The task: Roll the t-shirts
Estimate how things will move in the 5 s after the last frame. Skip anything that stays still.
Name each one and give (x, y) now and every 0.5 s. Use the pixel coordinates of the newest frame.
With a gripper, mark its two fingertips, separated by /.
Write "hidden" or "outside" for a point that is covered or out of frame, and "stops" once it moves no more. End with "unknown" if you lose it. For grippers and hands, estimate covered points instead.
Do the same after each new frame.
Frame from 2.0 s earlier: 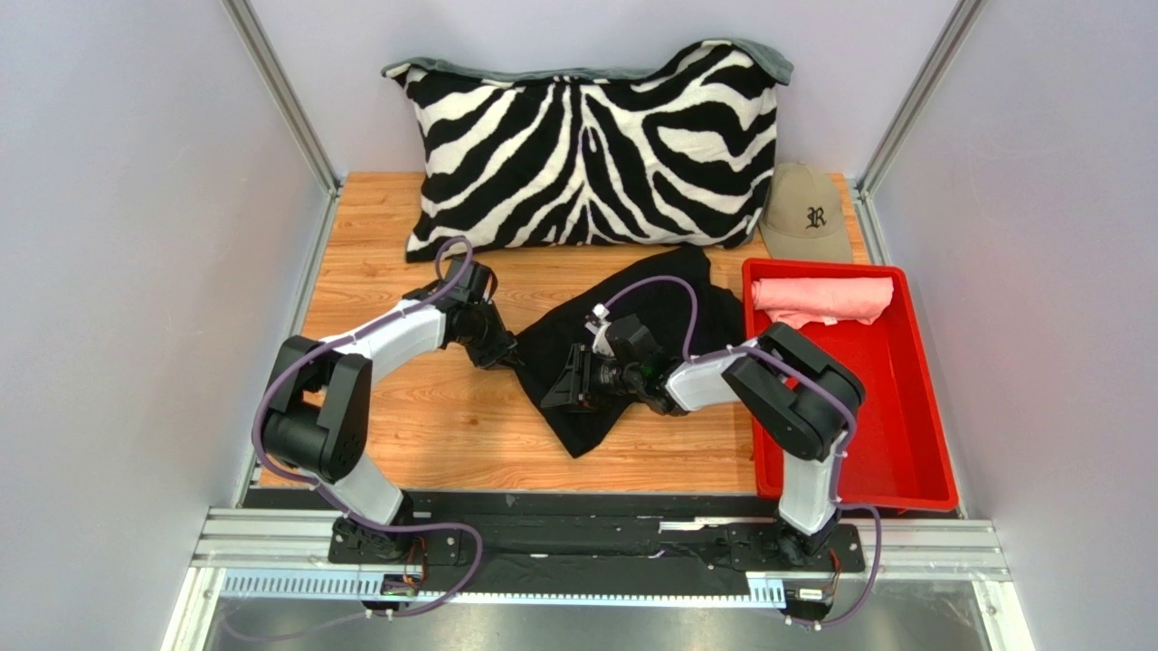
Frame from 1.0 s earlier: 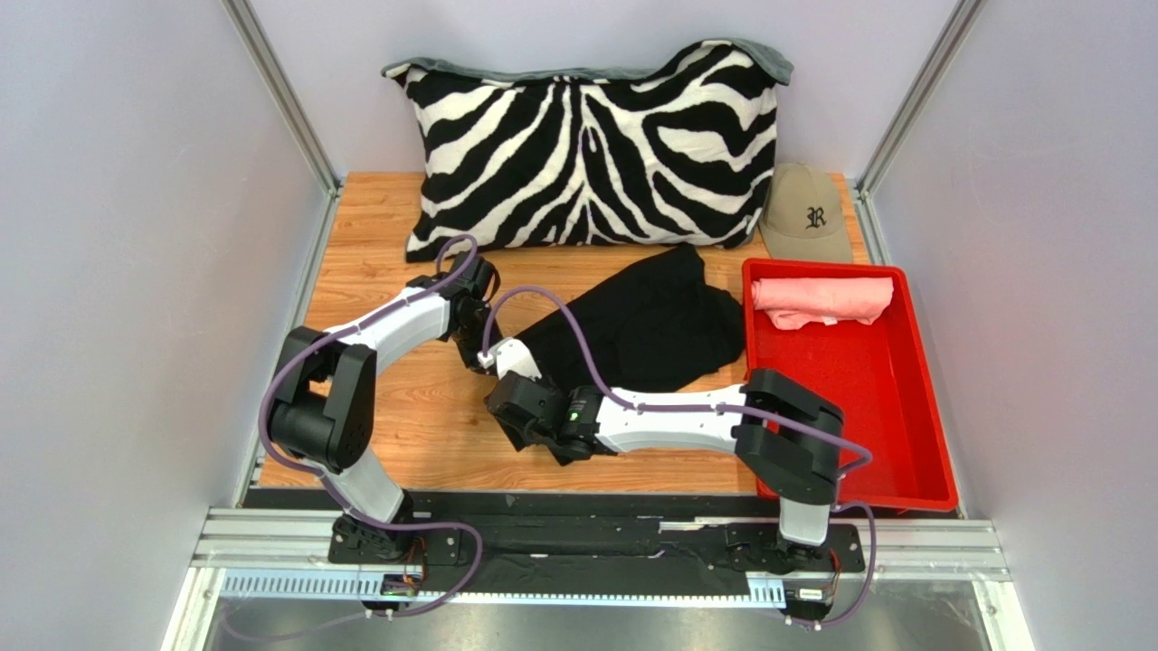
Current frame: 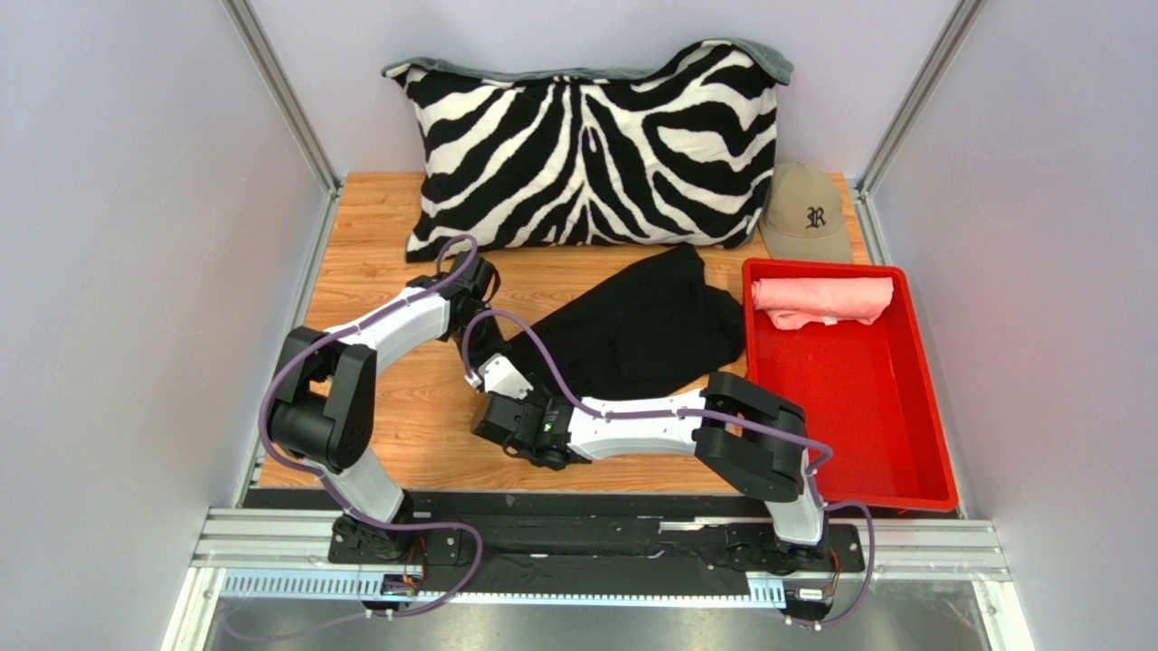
left gripper: (503, 354)/(498, 365) (503, 354)/(498, 367) (510, 359)/(506, 370) (512, 365)/(507, 376) (509, 368)/(501, 385) (508, 368)/(495, 391) (508, 367)/(494, 392) (508, 367)/(494, 392) (508, 365)/(496, 387) (507, 367)/(499, 379) (505, 366)/(498, 377)
right gripper: (537, 423)/(548, 434) (536, 423)/(546, 434) (527, 420)/(536, 428) (529, 421)/(539, 428) (532, 421)/(548, 430) (542, 431)/(560, 441) (554, 440)/(571, 452) (548, 443)/(566, 457) (536, 439)/(553, 454) stops

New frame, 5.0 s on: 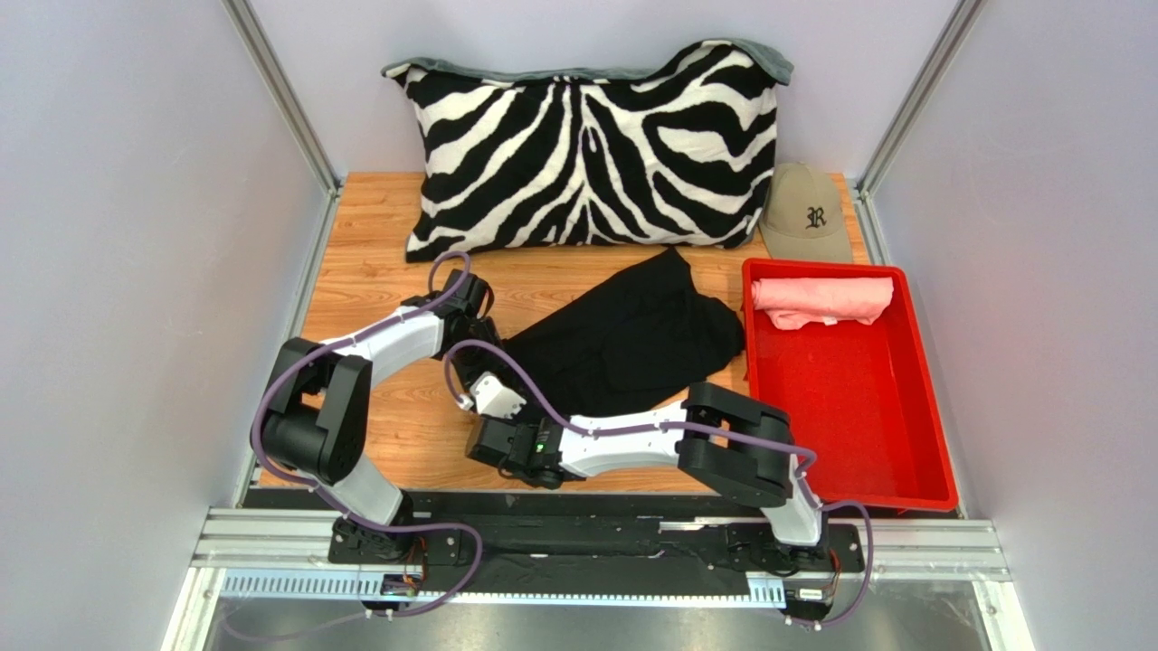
left gripper: (505, 367)/(498, 378) (505, 358)/(500, 369) (510, 367)/(506, 377) (508, 375)/(502, 385) (504, 371)/(497, 382) (496, 371)/(488, 382) (494, 371)/(487, 382) (507, 352)/(503, 363) (520, 366)/(517, 377) (526, 367)/(521, 380) (516, 375)/(508, 386)
right gripper: (539, 436)/(550, 447) (539, 424)/(549, 433) (525, 415)/(534, 422) (528, 419)/(538, 426) (517, 407)/(527, 416) (513, 420)/(525, 432) (522, 423)/(534, 434) (540, 416)/(549, 426) stops

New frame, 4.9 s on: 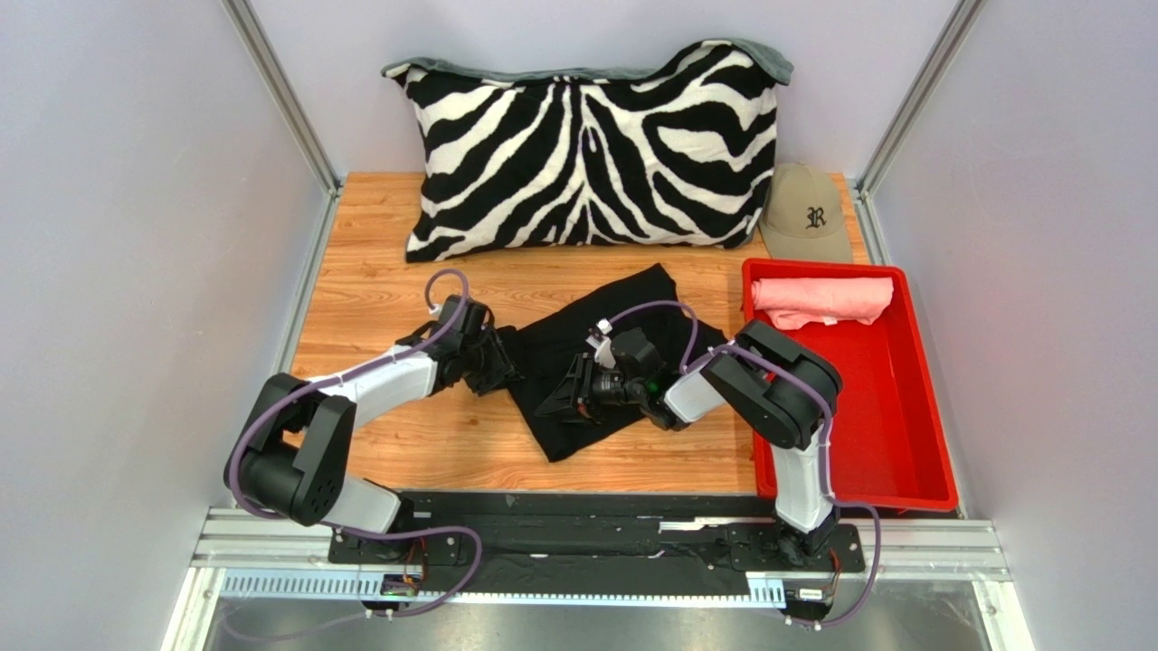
black t-shirt: (612, 360) (592, 365) (585, 369) (584, 369) (587, 369) (591, 366) (592, 365) (593, 365) (592, 367) (581, 377) (577, 380)
left gripper: (519, 373)/(512, 383) (498, 385)/(489, 396) (490, 389)/(481, 398) (492, 390)/(483, 399) (485, 367)/(479, 378) (501, 371)/(497, 382) (514, 373)/(510, 384) (522, 373)/(516, 384) (512, 377)/(504, 388) (500, 390)/(491, 400) (497, 393)/(488, 402)
right gripper: (537, 411)/(548, 420) (516, 421)/(530, 432) (510, 444)/(527, 453) (509, 445)/(522, 454) (526, 445)/(538, 454) (535, 428)/(544, 436) (538, 422)/(548, 430) (541, 421)/(552, 429) (537, 424)/(550, 434) (524, 443)/(541, 453) (509, 444)/(534, 455)

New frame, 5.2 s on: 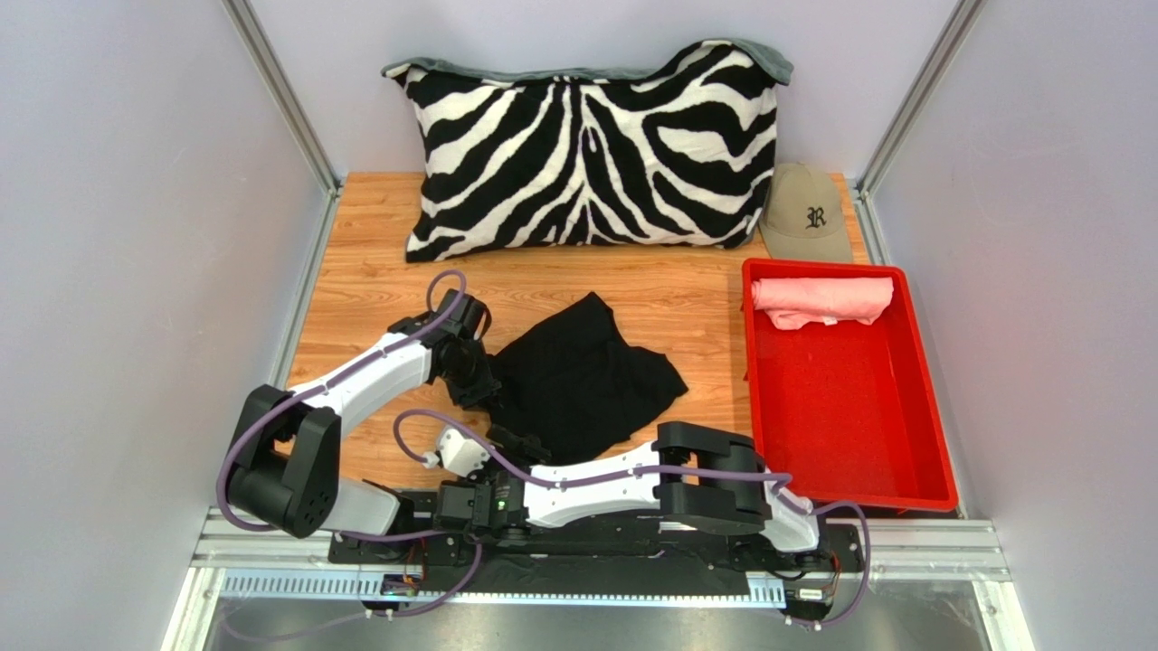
left gripper: (498, 394)/(489, 403) (499, 394)/(490, 403) (499, 394)/(490, 403) (501, 380)/(492, 391) (515, 357)/(512, 368) (530, 367)/(525, 378) (530, 372)/(523, 383) (511, 384)/(502, 395) (500, 393)/(491, 404) (502, 392)/(493, 403) (510, 382)/(501, 393)
right gripper: (505, 438)/(536, 450) (494, 439)/(533, 450) (506, 443)/(528, 450) (540, 445)/(551, 452) (547, 423)/(558, 430) (549, 418)/(560, 425) (551, 418)/(564, 427) (540, 439)/(554, 448) (520, 449)/(540, 458) (522, 443)/(546, 453) (552, 446)/(564, 453)

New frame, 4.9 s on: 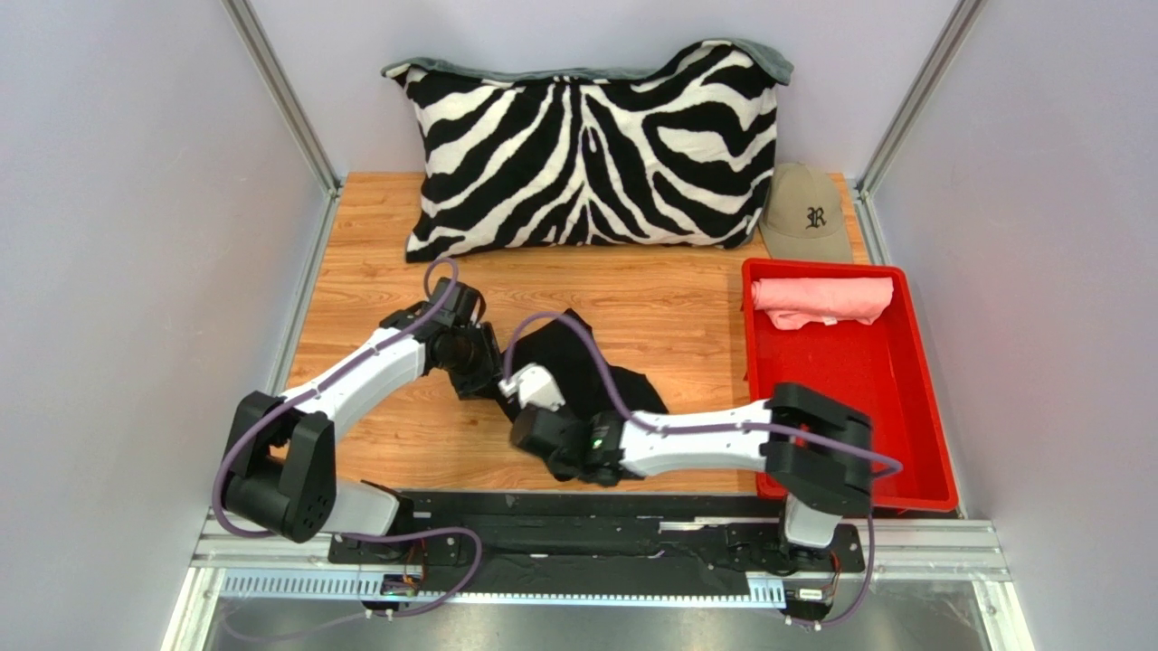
left gripper: (505, 385)/(496, 396) (524, 371)/(519, 382) (535, 371)/(528, 383) (526, 372)/(516, 388) (522, 374)/(508, 392) (517, 376)/(503, 394) (517, 380)/(504, 396) (518, 385)/(508, 396) (516, 382)/(507, 393) (532, 355)/(526, 368) (544, 350)/(539, 362)
right gripper: (550, 452)/(563, 459) (557, 425)/(568, 432) (556, 425)/(568, 432) (565, 439)/(581, 446) (578, 453)/(593, 464) (545, 453)/(565, 463) (528, 439)/(555, 450) (530, 426)/(555, 437) (557, 432)/(571, 441) (556, 417)/(567, 425) (559, 408)/(570, 415)

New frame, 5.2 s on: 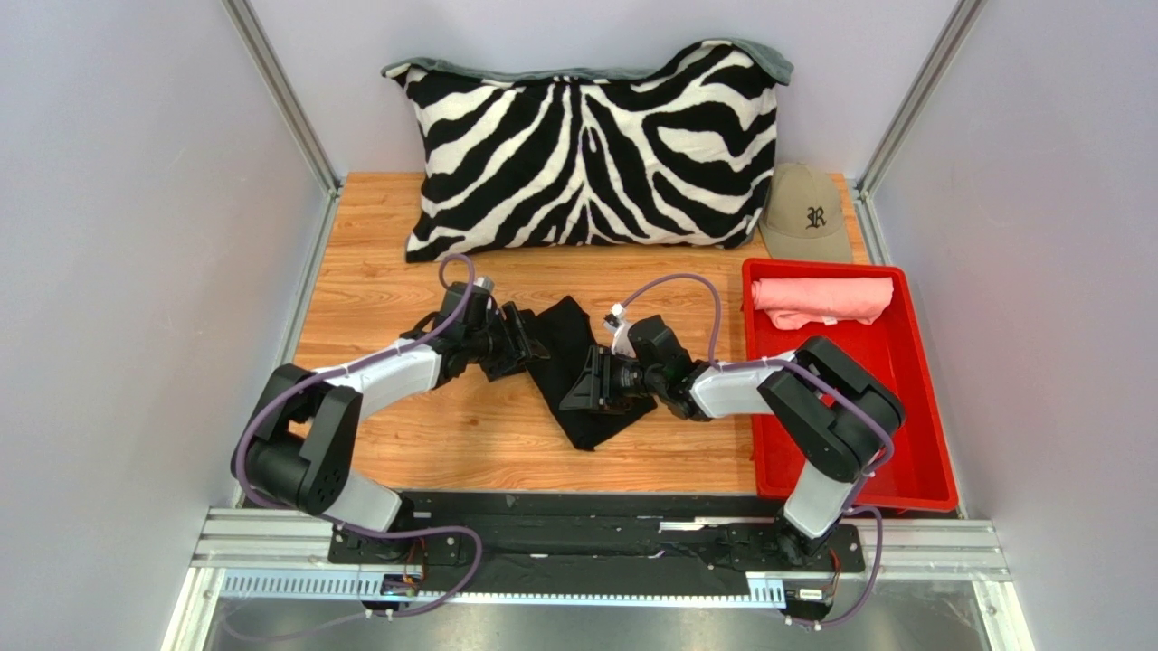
black t-shirt: (579, 374) (577, 389) (552, 408) (552, 409) (571, 400) stops
left gripper: (550, 349)/(545, 360) (534, 369)/(525, 380) (507, 381)/(498, 392) (505, 382)/(496, 392) (536, 361)/(531, 371) (543, 365)/(537, 378) stops
right gripper: (561, 403)/(572, 411) (556, 427)/(568, 436) (532, 453)/(545, 461) (532, 454)/(545, 461) (562, 430)/(572, 438) (559, 418)/(570, 426) (561, 417)/(573, 425) (563, 416)/(577, 425) (564, 416)/(580, 426) (544, 432)/(562, 445) (537, 436)/(557, 448)

